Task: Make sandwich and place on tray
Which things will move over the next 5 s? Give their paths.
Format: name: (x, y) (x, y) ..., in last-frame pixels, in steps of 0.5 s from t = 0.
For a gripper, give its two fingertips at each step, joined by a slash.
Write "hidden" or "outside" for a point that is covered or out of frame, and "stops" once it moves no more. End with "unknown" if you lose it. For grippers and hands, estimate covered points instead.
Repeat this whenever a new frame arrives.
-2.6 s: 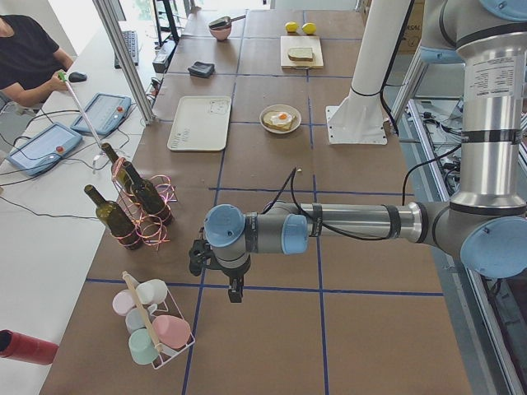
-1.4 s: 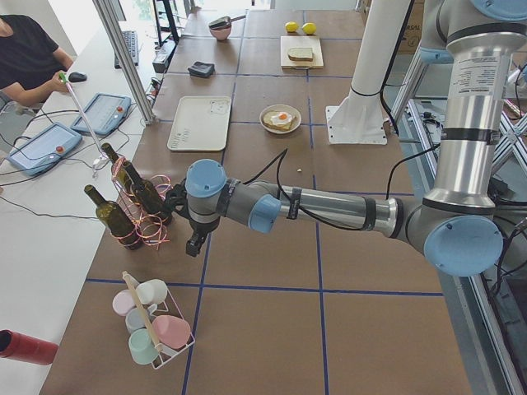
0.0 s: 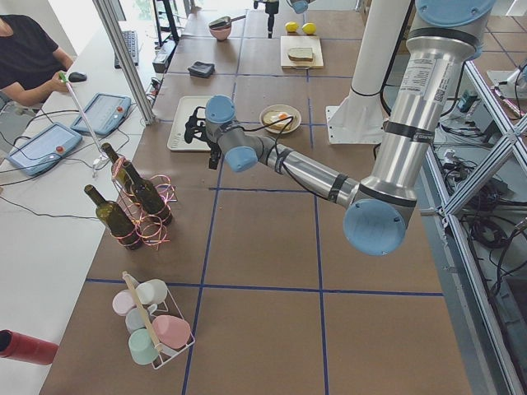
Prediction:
plain bread slice: (301, 53) (301, 53) (301, 53) (301, 53) (300, 54) (299, 55) (299, 55) (293, 56) (281, 55) (278, 59) (280, 81)
robot's left gripper: (214, 166)/(220, 144) (229, 155)/(232, 134) stops
robot's right gripper: (271, 40)/(272, 36) (288, 51)/(289, 45) (297, 53)/(296, 46) (300, 54)/(299, 48) (300, 53)/(300, 53) (299, 53)/(299, 53) (297, 51)/(297, 51) (293, 45)/(293, 45) (284, 45)/(284, 45) (271, 53)/(271, 53) (277, 82)/(277, 82)

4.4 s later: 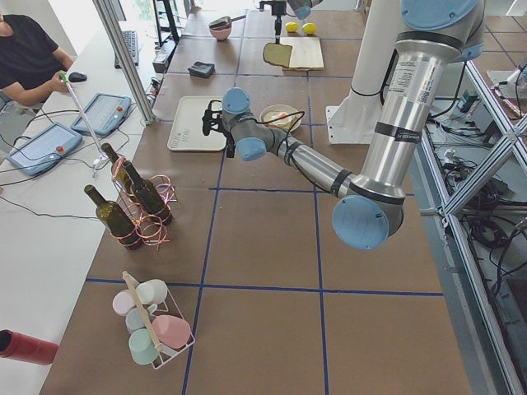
plain bread slice: (278, 54) (279, 76) (281, 97) (282, 114) (282, 114) (280, 114) hidden hidden (280, 114) stops
robot's left gripper: (230, 154)/(233, 133) (230, 153)/(233, 133) (230, 153)/(233, 132) (230, 153)/(233, 132) (229, 150)/(232, 129) (238, 140)/(239, 120) (257, 137)/(256, 120) (273, 137)/(272, 123) (283, 139)/(283, 129) stops
robot's right gripper: (272, 49)/(272, 49) (275, 76)/(275, 76) (282, 99)/(282, 99) (281, 104)/(281, 104) (275, 103)/(275, 103) (261, 95)/(264, 95) (249, 80)/(253, 75) (252, 66)/(252, 58) (252, 55)/(251, 47) (251, 51)/(251, 43) (251, 50)/(251, 43)

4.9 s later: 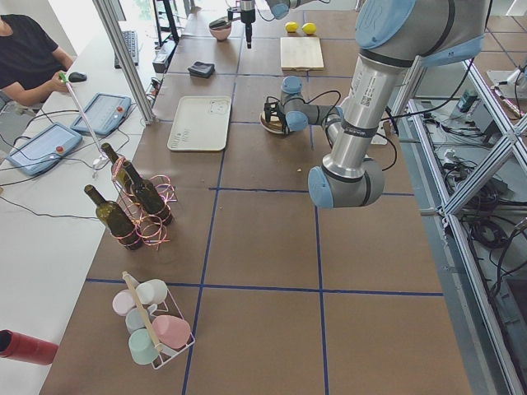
plain bread slice: (280, 114) (280, 112) (270, 104) (254, 99) (224, 105) (195, 110) (192, 112) (189, 115) stops
round cream plate: (280, 118) (281, 116) (272, 107) (258, 102) (228, 107) (201, 112) (197, 115) (194, 119) stops
bread slice with fried egg: (279, 120) (280, 118) (271, 110) (256, 104) (226, 110) (198, 115) (196, 118) (193, 121) (193, 122) (193, 122) hidden
robot's left gripper: (284, 137)/(283, 132) (284, 132)/(284, 131) (282, 122)/(282, 121) (267, 116)/(267, 115) (239, 116)/(239, 115) (218, 122)/(217, 122) (210, 126)/(208, 125) (215, 130)/(205, 119) (215, 141)/(206, 124) (202, 146)/(198, 125) (186, 170)/(190, 150)
robot's right gripper: (251, 50)/(251, 43) (251, 50)/(252, 42) (252, 44)/(251, 37) (255, 35)/(253, 27) (261, 20)/(258, 12) (261, 17)/(258, 9) (260, 16)/(257, 8) stops

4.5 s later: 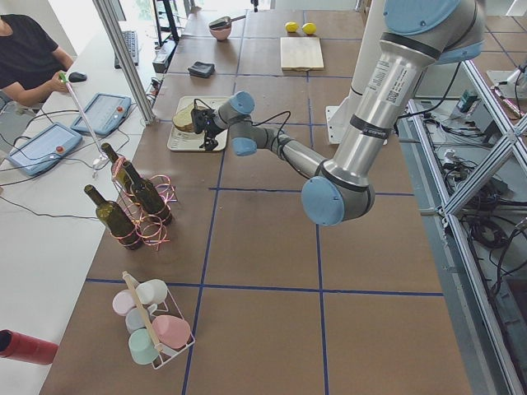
robot's left gripper: (201, 147)/(197, 126) (184, 172)/(189, 152) (171, 200)/(182, 180) (169, 220)/(183, 198) (188, 249)/(199, 223) (202, 274)/(211, 246) (216, 290)/(223, 261) stops
robot's right gripper: (258, 14)/(255, 6) (258, 13)/(255, 6) (258, 13)/(255, 6) (257, 13)/(254, 5) (257, 13)/(254, 6) (258, 11)/(256, 4) (261, 9)/(260, 4) stops

